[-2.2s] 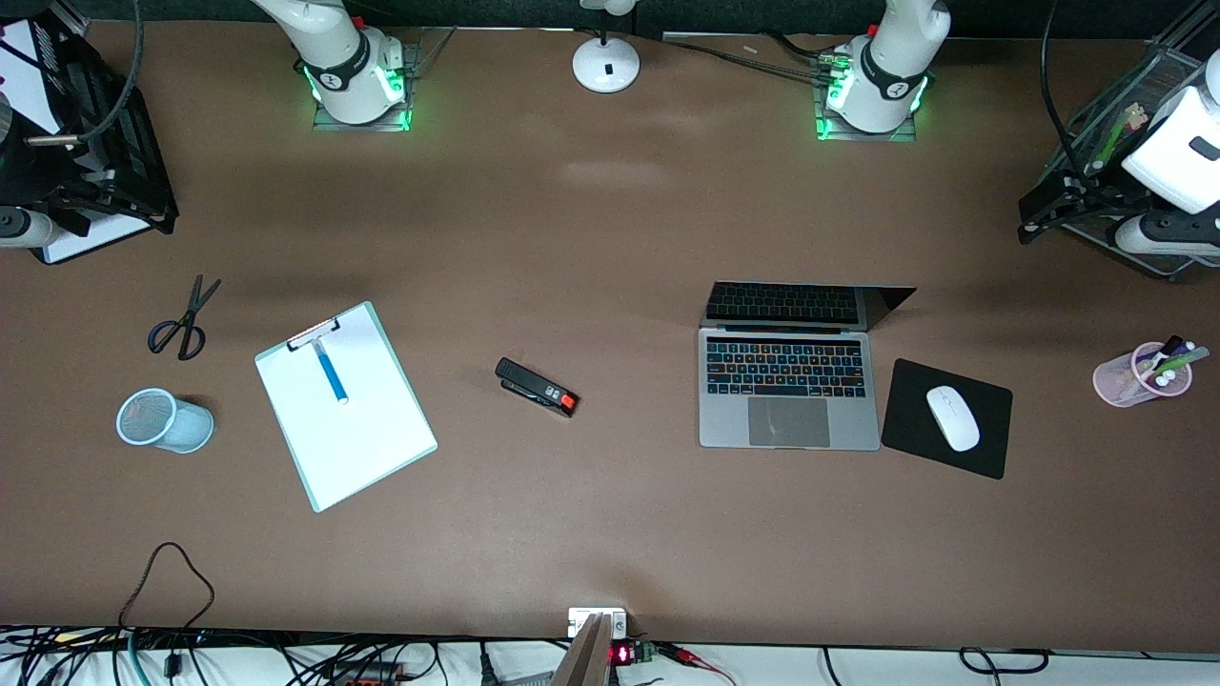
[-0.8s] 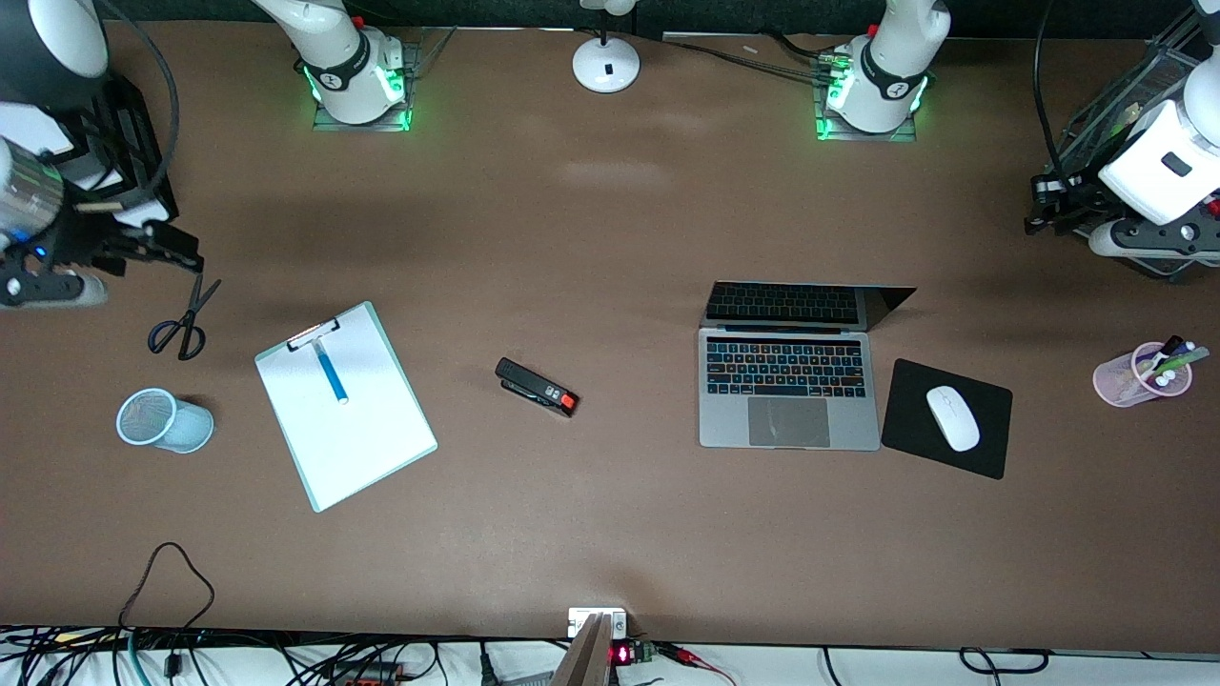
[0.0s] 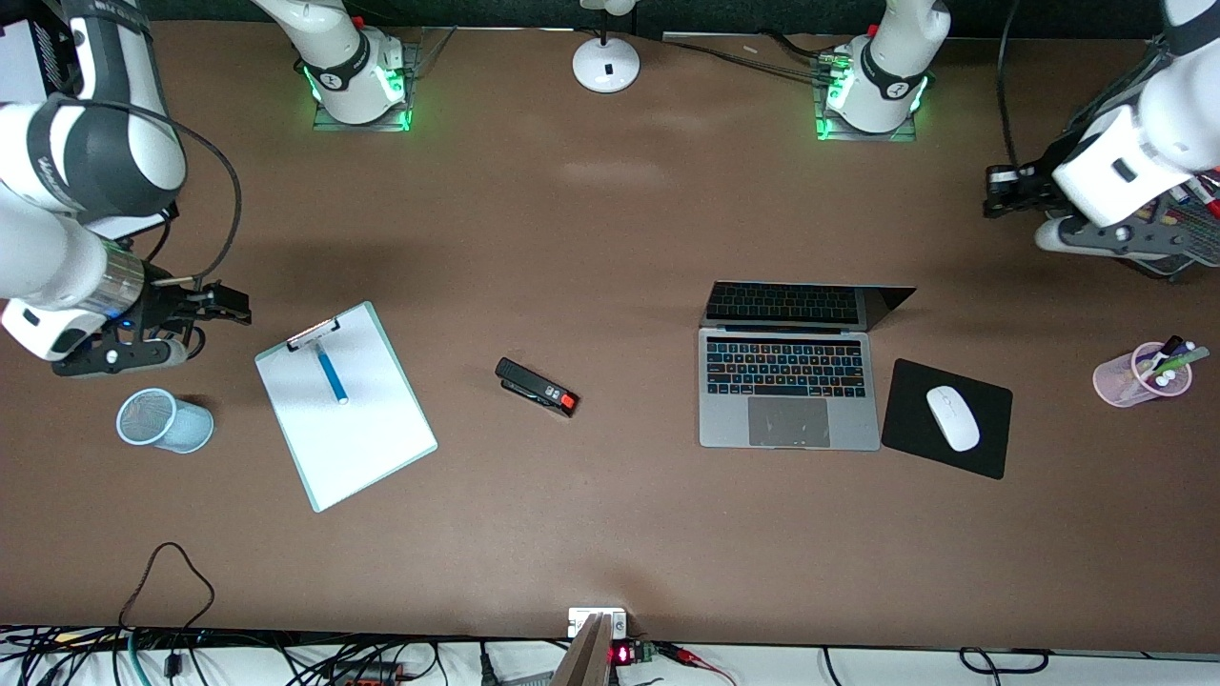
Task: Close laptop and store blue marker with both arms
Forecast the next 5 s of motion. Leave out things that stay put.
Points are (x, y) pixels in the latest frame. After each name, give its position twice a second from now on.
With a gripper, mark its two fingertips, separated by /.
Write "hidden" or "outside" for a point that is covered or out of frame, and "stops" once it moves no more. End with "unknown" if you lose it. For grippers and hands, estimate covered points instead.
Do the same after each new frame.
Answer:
silver laptop: (791, 364) (791, 364) (791, 364) (791, 364) (791, 364) (791, 364) (791, 371) (791, 382) stops
blue marker: (330, 370) (330, 370) (330, 370) (330, 370) (330, 370) (330, 370) (330, 370) (330, 370) (330, 370) (320, 375) (275, 388)
robot's left gripper: (984, 212)/(985, 212) (894, 223)/(894, 223) (844, 235)/(845, 235) (822, 242)/(823, 242) (815, 261)/(815, 261) (808, 285)/(809, 285) (814, 297)/(814, 297) (808, 327)/(808, 327) (804, 362)/(804, 362) (805, 388)/(806, 388) (797, 405)/(798, 405)
robot's right gripper: (182, 328)/(245, 319) (210, 357)/(268, 340) (253, 380)/(305, 358) (280, 397)/(325, 371) (309, 404)/(343, 379) (321, 402)/(344, 382) (325, 399)/(343, 384) (327, 398)/(343, 385) (331, 397)/(343, 387) (326, 406)/(334, 399) (273, 414)/(283, 407)

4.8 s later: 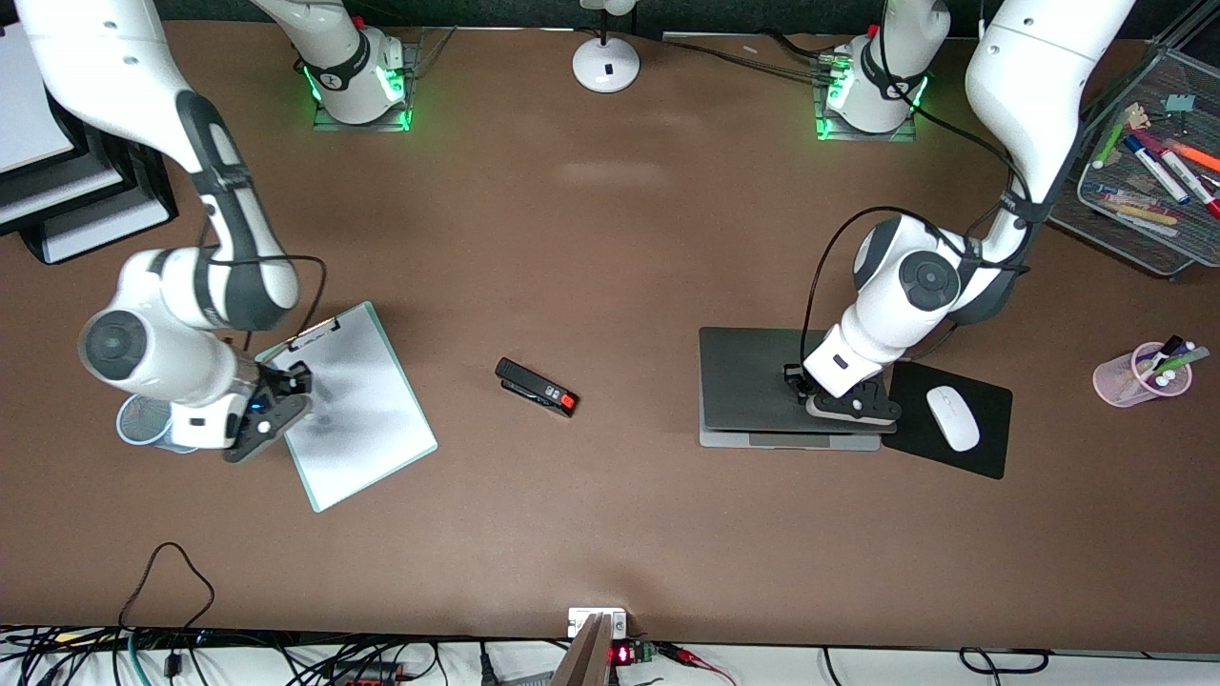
blue marker: (297, 387) (226, 391) (161, 395) (112, 398) (82, 402) (114, 408) (134, 410) (148, 411) (161, 411) stops
robot's left gripper: (799, 399)/(799, 399) (803, 420)/(803, 420) (795, 428)/(796, 428) (799, 432)/(799, 432) (826, 400)/(829, 400) (835, 362)/(874, 365) (841, 324)/(904, 328) (872, 279)/(944, 289) (962, 251)/(1039, 263) (992, 247)/(1070, 253) (1004, 237)/(1083, 243)
robot's right gripper: (295, 412)/(303, 405) (230, 406)/(240, 398) (174, 403)/(183, 393) (117, 408)/(126, 397) (110, 413)/(118, 402) (134, 422)/(141, 411) (144, 419)/(151, 409) (149, 421)/(158, 408) (125, 433)/(160, 384) (108, 432)/(144, 378) (107, 423)/(145, 368)

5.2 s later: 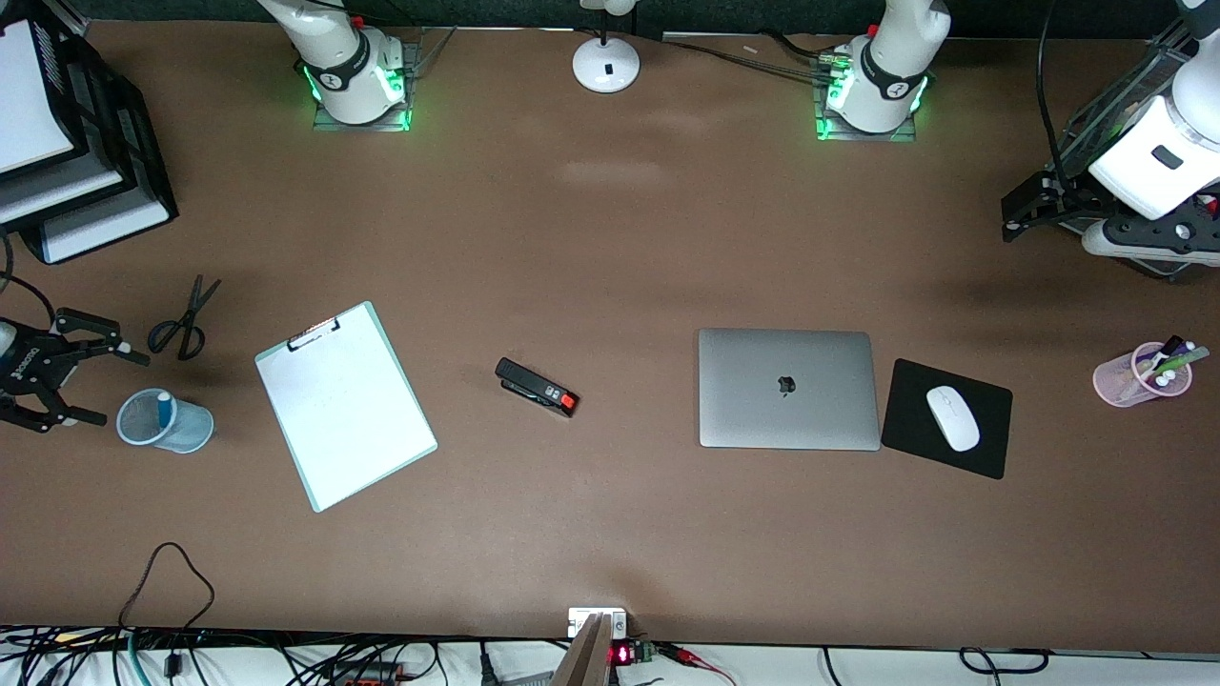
robot's right gripper: (111, 418)/(151, 364) (118, 392)/(171, 344) (126, 334)/(191, 300) (119, 275)/(190, 259) (115, 237)/(187, 230) (104, 225)/(177, 226) (99, 222)/(174, 229) (75, 234)/(150, 239) stops

